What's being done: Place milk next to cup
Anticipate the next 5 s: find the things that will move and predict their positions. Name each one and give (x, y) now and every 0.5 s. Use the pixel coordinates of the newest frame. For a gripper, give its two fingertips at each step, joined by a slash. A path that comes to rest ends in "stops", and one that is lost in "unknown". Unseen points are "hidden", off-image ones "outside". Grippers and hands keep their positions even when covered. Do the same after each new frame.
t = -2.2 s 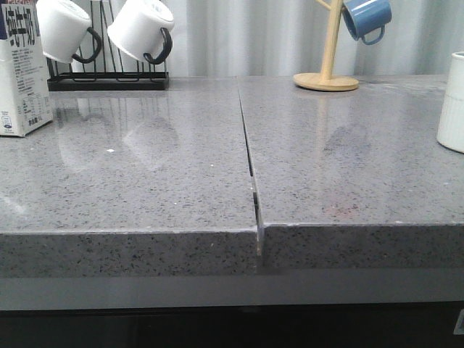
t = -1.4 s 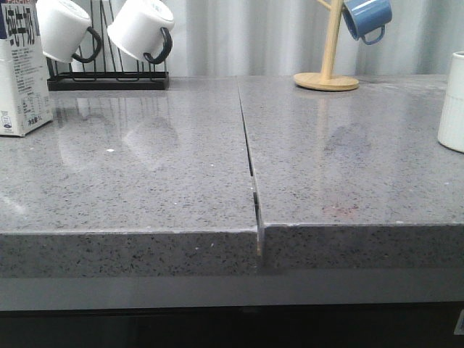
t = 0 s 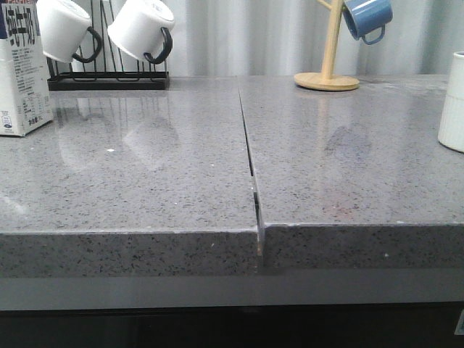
white HOME mug: (458, 102) (458, 102) (460, 102) (422, 74) (350, 48) (237, 91) (234, 98) stops
robot's right gripper: outside outside outside outside (383, 41)/(386, 41) (274, 96)/(277, 96) (268, 105)/(286, 105) (348, 68)/(353, 68) outside outside outside

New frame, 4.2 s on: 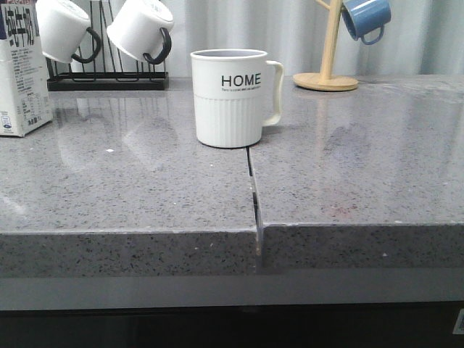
blue and white milk carton: (17, 64) (17, 64) (17, 64) (17, 64) (17, 64) (17, 64) (17, 63) (16, 52) (35, 43) (120, 47) (137, 67)
robot's left gripper: outside outside outside outside outside outside/(10, 51) outside/(46, 60) (5, 55)/(37, 55) (58, 36)/(90, 34) (151, 51)/(180, 44) (165, 68)/(196, 63)

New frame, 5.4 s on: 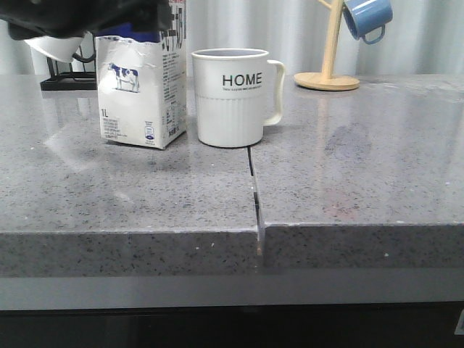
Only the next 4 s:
robot's left gripper: (144, 65)/(204, 55) (33, 37)/(92, 23) outside outside outside outside stops

